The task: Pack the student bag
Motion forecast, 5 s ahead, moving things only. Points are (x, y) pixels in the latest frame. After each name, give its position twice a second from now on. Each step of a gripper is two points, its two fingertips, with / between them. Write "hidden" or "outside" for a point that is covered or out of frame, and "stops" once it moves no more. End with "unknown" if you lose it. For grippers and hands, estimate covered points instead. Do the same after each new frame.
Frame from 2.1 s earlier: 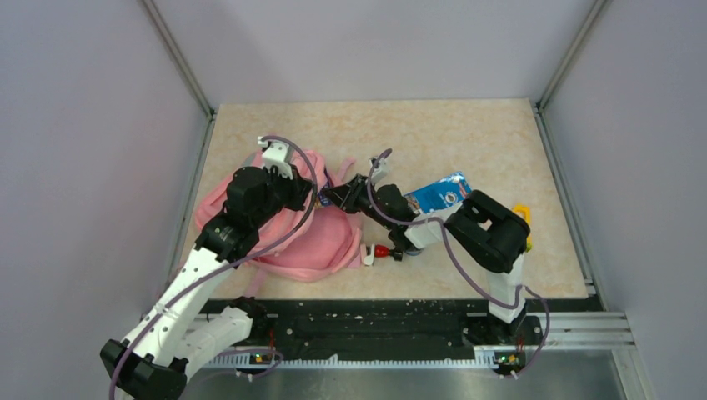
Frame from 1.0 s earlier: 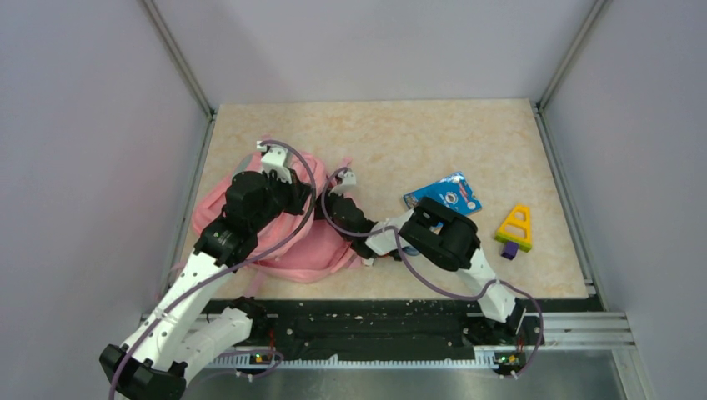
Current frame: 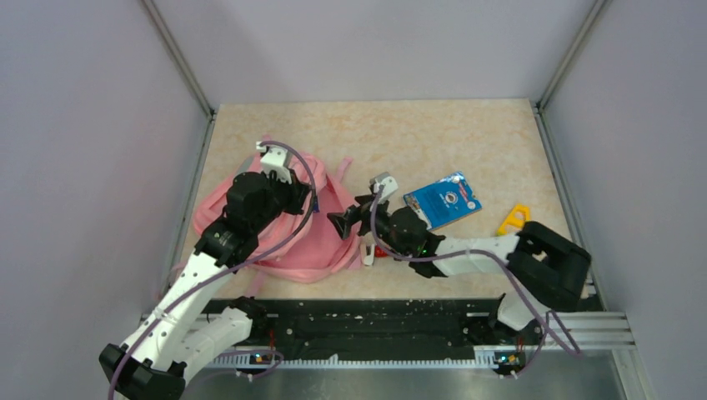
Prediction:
blue book: (442, 201) (442, 201) (442, 201) (437, 202) (412, 205) (406, 206) (398, 210) (387, 215) (379, 215) (381, 207) (387, 175)
robot's left gripper: (309, 185)/(309, 185) (309, 186)/(309, 186) (308, 186)/(308, 186) (307, 186)/(307, 186) (308, 186)/(308, 186) (308, 187)/(308, 187) (308, 187)/(308, 187) (309, 187)/(309, 187) (309, 188)/(309, 188) (303, 184)/(319, 189) (328, 181)/(349, 196)
robot's right gripper: (328, 213)/(354, 197) (415, 187)/(444, 182) (463, 185)/(490, 192) (456, 193)/(479, 200) (426, 208)/(445, 212) (421, 189)/(439, 193) (417, 191)/(427, 192) (406, 198)/(413, 199) (394, 197)/(396, 197) (398, 183)/(399, 183) (414, 144)/(414, 144)

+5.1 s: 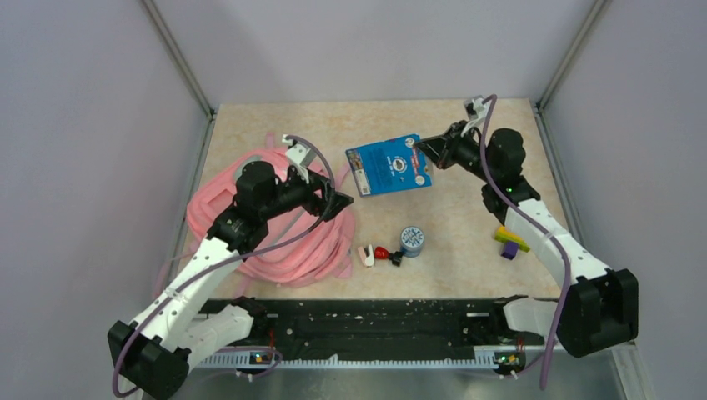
blue book: (389, 166) (382, 193) (379, 221) (382, 227) (371, 223) (361, 219) (361, 215) (364, 208) (369, 209) (368, 218) (366, 235)
robot's left gripper: (332, 182)/(352, 198) (340, 181)/(357, 201) (360, 198)/(369, 214) (366, 212)/(366, 212) (353, 208)/(353, 208) (344, 206)/(344, 206) (342, 205)/(342, 205) (330, 191)/(344, 197) (339, 181)/(354, 196) (356, 201)/(356, 203) (357, 222)/(359, 226)
robot's right gripper: (416, 142)/(417, 142) (399, 164)/(399, 163) (385, 185)/(385, 184) (384, 187)/(385, 186) (382, 186)/(398, 176) (390, 198)/(405, 196) (369, 208)/(380, 208) (369, 191)/(370, 191) (380, 193)/(380, 189) (377, 201)/(377, 197) (383, 213)/(390, 189)

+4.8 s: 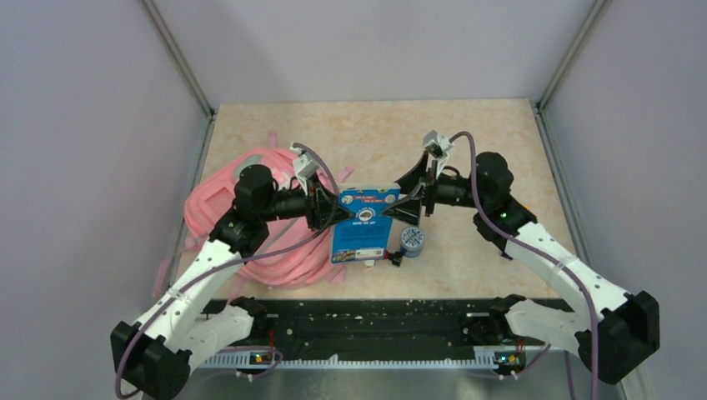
blue book: (365, 225) (369, 255) (374, 243) (413, 202) (422, 194) (420, 196) (419, 197) (415, 199) (392, 205) (349, 217) (319, 196)
robot's left gripper: (353, 209)/(355, 213) (365, 239)/(366, 243) (356, 222)/(365, 239) (330, 222)/(347, 234) (318, 231)/(335, 239) (317, 222)/(332, 229) (313, 215)/(326, 222) (313, 214)/(313, 214) (295, 179)/(295, 179) (298, 181)/(298, 181) (306, 185)/(306, 185)
robot's right gripper: (380, 210)/(386, 189) (380, 239)/(384, 216) (377, 226)/(379, 222) (427, 183)/(432, 181) (432, 185)/(437, 183) (429, 187)/(434, 185) (428, 187)/(433, 186) (428, 188)/(432, 186) (403, 197)/(407, 197) (359, 209)/(362, 209) (319, 187)/(322, 188)

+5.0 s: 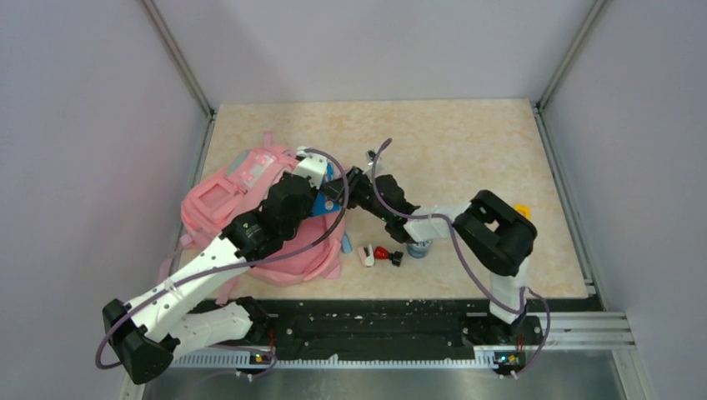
pink backpack: (263, 214) (263, 214) (263, 214) (263, 214) (263, 214) (263, 214) (286, 204) (314, 192) (319, 188) stops
blue book: (317, 194) hidden hidden (289, 206) (289, 206) (289, 206) hidden hidden hidden hidden hidden
robot's left gripper: (306, 185)/(306, 185) (307, 185)/(307, 185) (308, 186)/(308, 186) (307, 185)/(307, 185) (307, 185)/(307, 185) (304, 182)/(304, 182) (327, 158)/(327, 158) (337, 149)/(364, 157) (309, 217)/(333, 218) (298, 250)/(309, 245) (299, 254)/(306, 249)
robot's right gripper: (317, 187)/(319, 188) (292, 185)/(295, 186) (288, 193)/(302, 194) (300, 199)/(320, 197) (323, 204)/(346, 197) (320, 218)/(338, 207) (353, 179)/(353, 179) (378, 158)/(378, 158) (383, 155)/(383, 155) stops

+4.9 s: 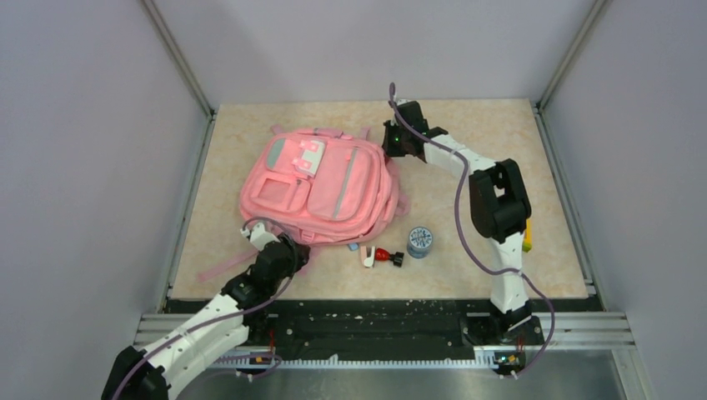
pink backpack: (319, 188) (319, 186) (321, 184) (326, 184) (330, 185) stops
small light blue stick: (352, 239) (352, 239) (352, 238) (354, 237) (359, 234) (364, 230) (365, 228) hidden hidden hidden hidden
robot's left gripper: (298, 254)/(307, 248) (299, 248)/(306, 242) (307, 239)/(307, 239) (317, 240)/(317, 240) (327, 233)/(327, 233) (340, 227)/(347, 224) (325, 230)/(341, 224) (309, 244)/(329, 233) (301, 242)/(319, 229) (302, 237)/(310, 232) (304, 232)/(304, 232)
robot's right gripper: (382, 152)/(383, 152) (382, 152)/(382, 152) (383, 150)/(383, 150) (388, 155)/(388, 155) (386, 147)/(387, 147) (389, 151)/(416, 150) (384, 191)/(405, 182) (353, 235)/(367, 223) (351, 240)/(362, 230) (347, 233)/(353, 227) (348, 228)/(348, 228)

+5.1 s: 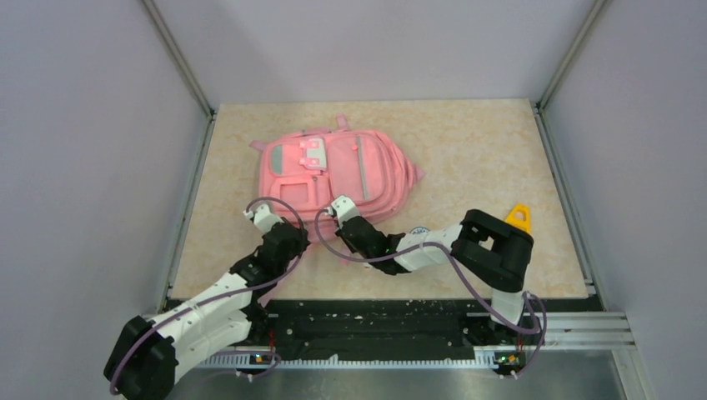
pink backpack: (334, 181) (327, 179) (316, 173) (316, 173) (316, 173) (315, 173) (313, 170) stops
robot's left gripper: (303, 231)/(303, 231) (285, 219)/(285, 219) (267, 204)/(267, 204) (268, 203)/(268, 203) (269, 204)/(269, 204) (269, 204)/(269, 204) (260, 196)/(260, 196) (253, 174)/(258, 171) (283, 163)/(311, 165) (331, 211)/(352, 225) (338, 210)/(354, 222)
robot's right gripper: (348, 228)/(348, 228) (360, 226)/(361, 225) (369, 227)/(371, 226) (322, 240)/(337, 231) (318, 237)/(330, 232) (329, 230)/(331, 230) (354, 232)/(356, 231) (371, 215)/(373, 214) (369, 222)/(371, 221) stops

